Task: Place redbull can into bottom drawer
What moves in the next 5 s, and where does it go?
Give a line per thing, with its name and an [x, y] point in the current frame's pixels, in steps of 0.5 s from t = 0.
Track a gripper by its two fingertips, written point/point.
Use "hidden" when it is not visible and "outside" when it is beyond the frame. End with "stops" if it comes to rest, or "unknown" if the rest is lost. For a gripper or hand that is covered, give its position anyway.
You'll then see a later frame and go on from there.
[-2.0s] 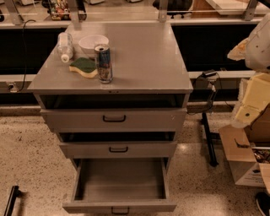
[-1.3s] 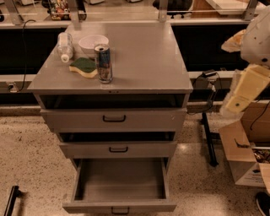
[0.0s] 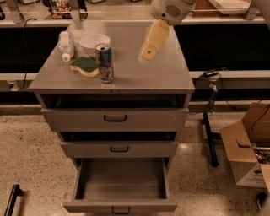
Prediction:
Red Bull can: [104, 64] [104, 64] [104, 64] [104, 64] [104, 64] [104, 64] [104, 64] [105, 62] [117, 52] [131, 46] [141, 50]
robot gripper with yellow fingers: [143, 62]/[147, 33] [125, 62]/[131, 34] [113, 64]/[121, 36] [105, 66]/[112, 39] [102, 67]/[108, 40] [99, 65]/[105, 42] [99, 62]/[103, 49] [101, 60]/[105, 48] [115, 51]/[118, 37] [130, 46]/[133, 29] [139, 52]/[141, 32]

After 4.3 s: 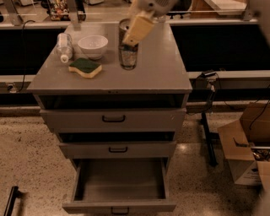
Red Bull can: [128, 44] [137, 48] [147, 53] [151, 66] [145, 101] [142, 112] [141, 127] [142, 145] [142, 151] [143, 155] [142, 159]
robot gripper with yellow fingers: [127, 43]/[130, 27] [136, 50]/[138, 31] [145, 57]/[146, 35] [149, 71]/[150, 48] [143, 105]/[143, 86] [140, 116]/[141, 98] [140, 131]/[141, 114] [141, 149]/[141, 133] [140, 154]/[141, 139] [141, 159]/[142, 144] [141, 163]/[141, 147]

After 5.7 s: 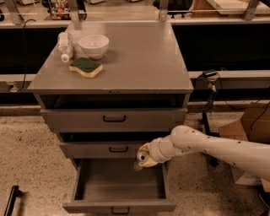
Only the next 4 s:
Red Bull can: [140, 161] [142, 165] [145, 170] [144, 173] [143, 177] [143, 180] [143, 184] [132, 190] [120, 184]
robot gripper with yellow fingers: [139, 165]/[139, 150] [140, 169]/[140, 155] [143, 175]/[143, 161] [142, 178]/[142, 164] [142, 182]/[141, 168] [142, 185]/[141, 171] [143, 189]/[140, 173] [147, 198]/[142, 164] [149, 199]/[146, 161]

